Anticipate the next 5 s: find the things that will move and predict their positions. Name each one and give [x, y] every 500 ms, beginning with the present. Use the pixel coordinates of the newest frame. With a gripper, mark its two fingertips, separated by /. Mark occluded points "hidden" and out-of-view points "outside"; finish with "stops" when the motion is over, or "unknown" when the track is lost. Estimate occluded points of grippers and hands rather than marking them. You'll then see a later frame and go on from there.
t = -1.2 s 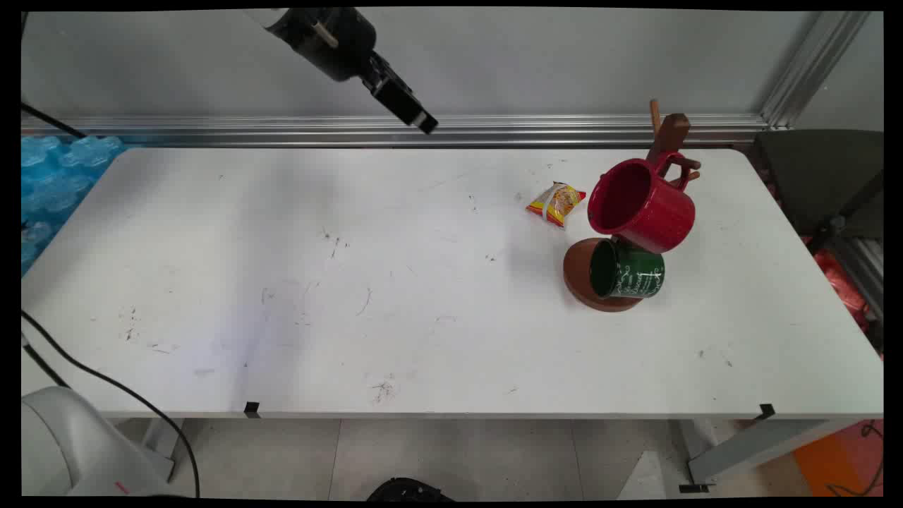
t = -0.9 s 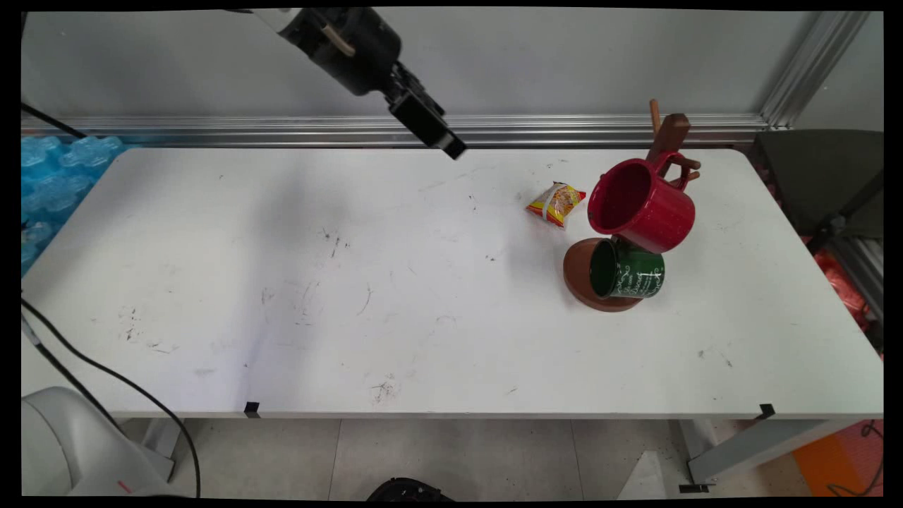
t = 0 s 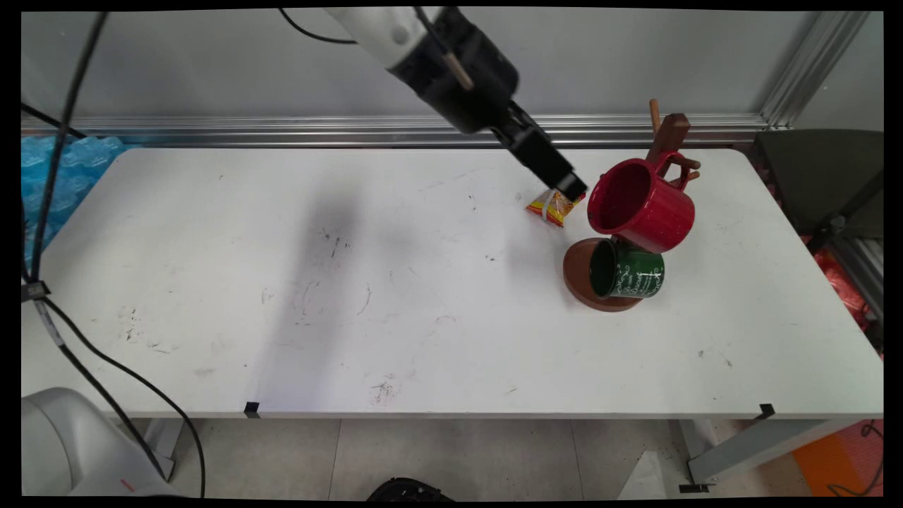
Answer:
red mug: [643, 203] [643, 203] [643, 203] [643, 203] [645, 204] [655, 208] [676, 210] [663, 234] [574, 236] [490, 196] [451, 187]
robot gripper: [580, 193]/[556, 188] [635, 214]/[607, 208] [673, 231]/[642, 225] [683, 235]/[655, 229] [680, 229]/[662, 227] [684, 226]/[672, 226] [708, 227]/[697, 227] [694, 254]/[683, 252] [592, 260]/[584, 255] [500, 224]/[496, 218] [458, 215]/[455, 207]

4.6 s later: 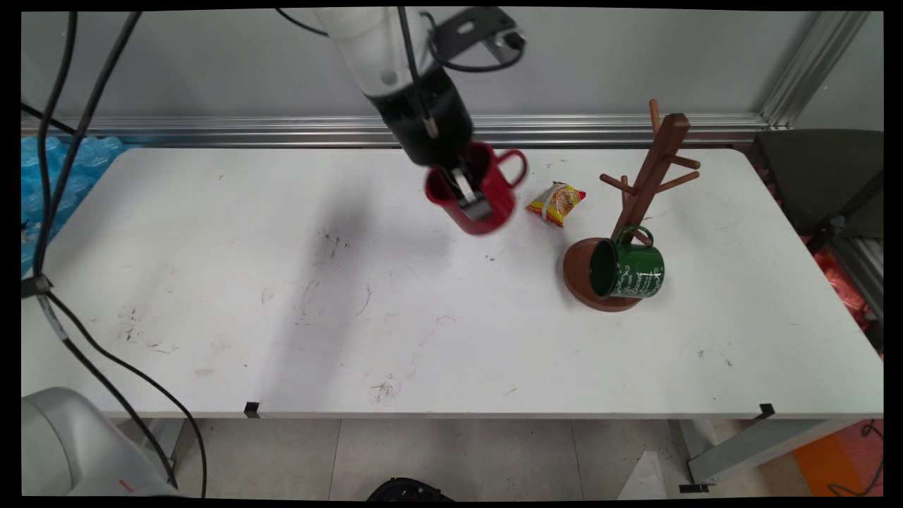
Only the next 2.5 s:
red mug: [474, 186] [445, 187] [415, 187] [388, 189] [391, 203] [396, 212]
robot gripper: [483, 216]/[478, 209] [452, 214]/[449, 206] [421, 213]/[420, 204] [393, 213]/[393, 203] [401, 225]/[400, 215] [409, 234]/[407, 223]

